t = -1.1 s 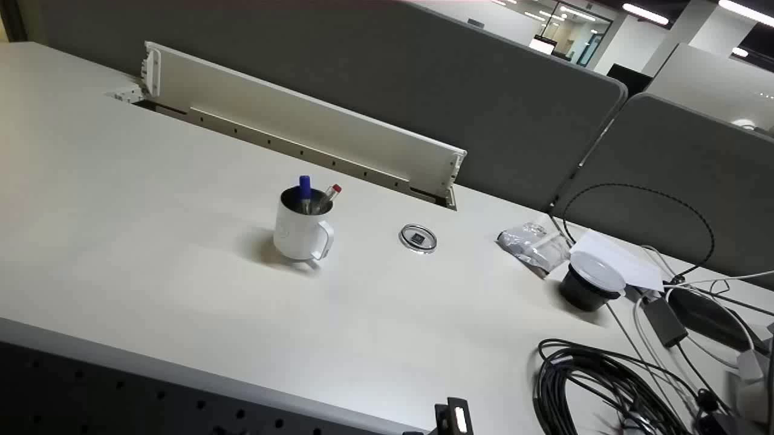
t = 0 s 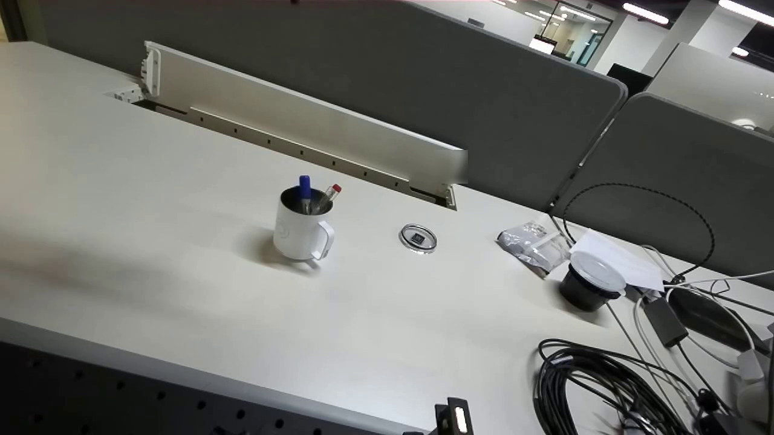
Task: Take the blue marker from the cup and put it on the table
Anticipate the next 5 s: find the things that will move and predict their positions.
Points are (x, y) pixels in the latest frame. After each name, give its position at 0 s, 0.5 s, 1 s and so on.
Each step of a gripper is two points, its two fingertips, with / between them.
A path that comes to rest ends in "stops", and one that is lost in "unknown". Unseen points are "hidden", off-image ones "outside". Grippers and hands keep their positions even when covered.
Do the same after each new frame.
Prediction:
blue marker: (305, 214) (305, 214) (305, 214) (305, 214) (305, 214) (305, 213) (305, 211) (306, 208) (303, 169) (275, 111) (223, 125)
black robot gripper: outside (249, 73)/(332, 92) (273, 81)/(352, 94) (276, 116)/(346, 123) (278, 151)/(340, 151) (282, 174)/(334, 171) (289, 175)/(326, 173) (296, 175)/(319, 175) (297, 137)/(312, 139) (272, 79)/(288, 83) (228, 95)/(244, 100)

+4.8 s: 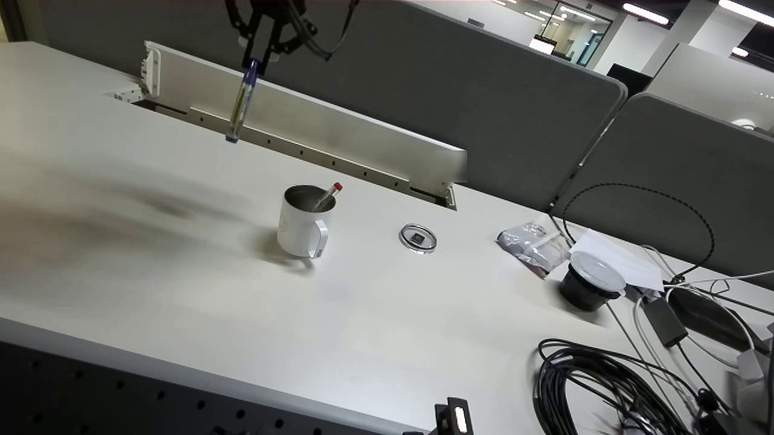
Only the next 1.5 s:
blue marker: (242, 100) (196, 161) (190, 188) (191, 189)
black robot gripper: (244, 69)/(261, 74) (203, 133)/(219, 139) (193, 170)/(206, 175) (195, 141)/(230, 149)

